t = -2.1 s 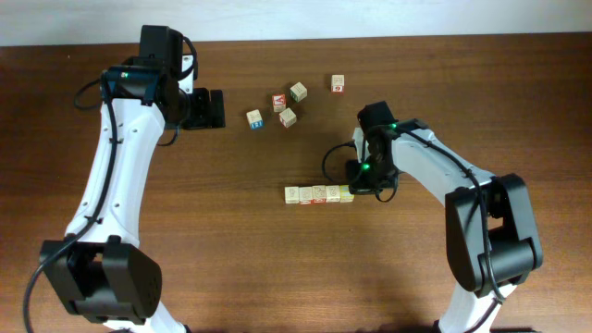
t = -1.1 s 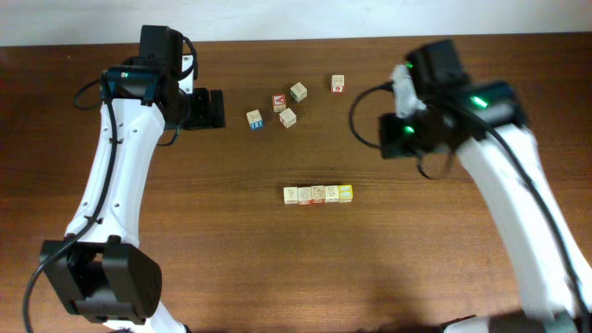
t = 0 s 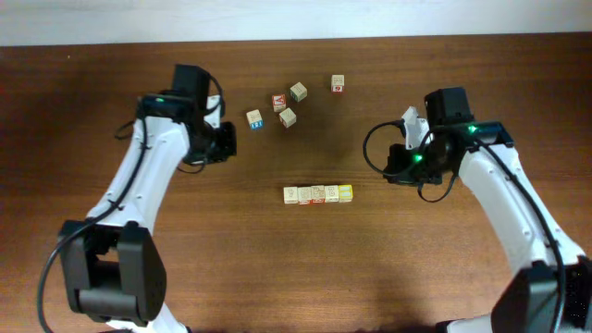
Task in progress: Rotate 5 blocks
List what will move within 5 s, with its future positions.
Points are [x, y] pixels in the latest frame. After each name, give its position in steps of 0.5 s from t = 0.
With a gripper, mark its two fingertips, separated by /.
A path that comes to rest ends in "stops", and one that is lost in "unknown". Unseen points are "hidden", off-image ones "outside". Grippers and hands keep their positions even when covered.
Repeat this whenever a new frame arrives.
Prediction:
robot's left gripper: [229, 154]/[229, 154] [263, 172]/[263, 172] [270, 181]/[270, 181] [267, 189]/[267, 189] [274, 192]/[274, 192] [276, 195]/[276, 195] [279, 194]/[279, 194] stops
robot's right gripper: [383, 174]/[383, 174] [378, 170]/[379, 170] [388, 173]/[389, 173] [376, 175]/[376, 175] [376, 175]/[376, 175] [376, 175]/[376, 175] [376, 175]/[376, 175] [376, 175]/[376, 175] [363, 185]/[363, 185] [356, 189]/[356, 189] [357, 192]/[357, 192]

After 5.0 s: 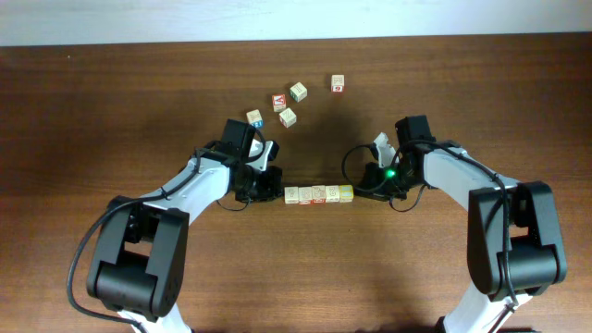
cream wooden letter block: [291, 195] [290, 195] [287, 195] [287, 195] [283, 193] [278, 191] stops
red-marked wooden letter block: [305, 195] [304, 195] [301, 195] [300, 195] [296, 192] [291, 188] [287, 187] [285, 186] [283, 185] stops
red-sided wooden letter block: [318, 194] [317, 194] [315, 195] [314, 194] [309, 190] [303, 185] [299, 182] [296, 181] [292, 180] [287, 181] [284, 182]
pale wooden letter block: [332, 194] [331, 194] [329, 195] [328, 194] [323, 188] [316, 182] [311, 178] [308, 177] [302, 176] [294, 176] [289, 177]
yellow wooden letter block: [346, 193] [345, 194] [343, 195] [342, 194] [337, 187] [330, 179] [325, 174] [320, 173] [313, 171] [303, 172] [296, 172]
robot's left gripper: [281, 192]/[281, 192] [281, 192]/[281, 192] [278, 192]/[278, 192] [278, 192]/[278, 192] [272, 192]/[272, 192] stops
robot's right gripper: [357, 192]/[357, 192] [353, 193]/[354, 193] [351, 193]/[351, 193] [351, 193]/[351, 193] [342, 182]/[343, 182] [337, 175]/[337, 175] [331, 171]/[331, 171] [323, 168]/[323, 168] [319, 167]/[319, 167] [312, 167]/[312, 167] [297, 170]/[297, 170]

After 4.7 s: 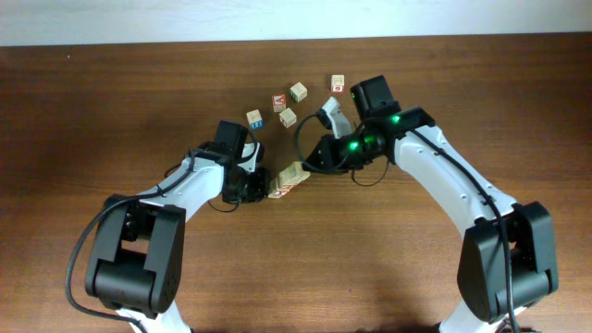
yellow wooden letter block: [299, 172] [293, 172] [288, 173] stops
robot's right gripper: [305, 168]/[305, 168] [296, 168]/[296, 168] [294, 168]/[294, 168] [287, 170]/[288, 170] [287, 170]/[287, 170] [287, 170]/[287, 170] [287, 170]/[287, 170] [285, 168]/[288, 168] [283, 168]/[288, 168] [287, 166]/[293, 165] [281, 169]/[288, 167]

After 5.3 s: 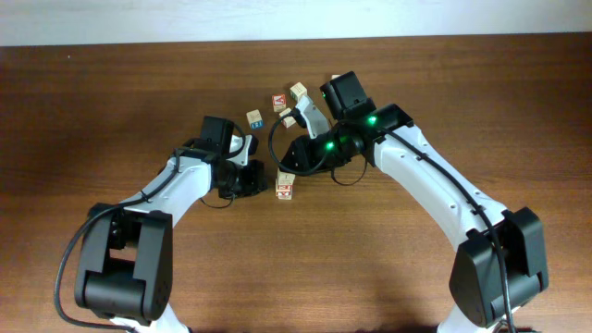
robot's left gripper: [264, 185]/[264, 185] [264, 185]/[264, 185] [264, 185]/[264, 185] [264, 185]/[264, 185] [204, 151]/[206, 150] [162, 158]/[210, 148] stops
robot's right gripper: [281, 168]/[289, 167] [279, 170]/[287, 168] [274, 171]/[283, 169] [274, 168]/[283, 166] [334, 114]/[357, 109] [411, 168]/[468, 150] [440, 163]/[506, 147] [439, 186]/[503, 169] [413, 203]/[464, 190] [412, 207]/[462, 194] [412, 207]/[462, 194]

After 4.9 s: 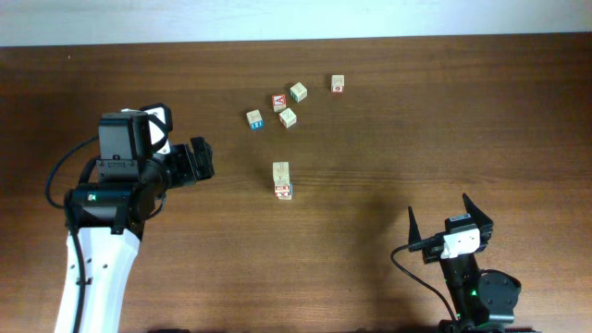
robot's left gripper: [162, 158]/[210, 148] [141, 181]/[192, 170] [141, 200]/[195, 199] [147, 208]/[199, 212] stops

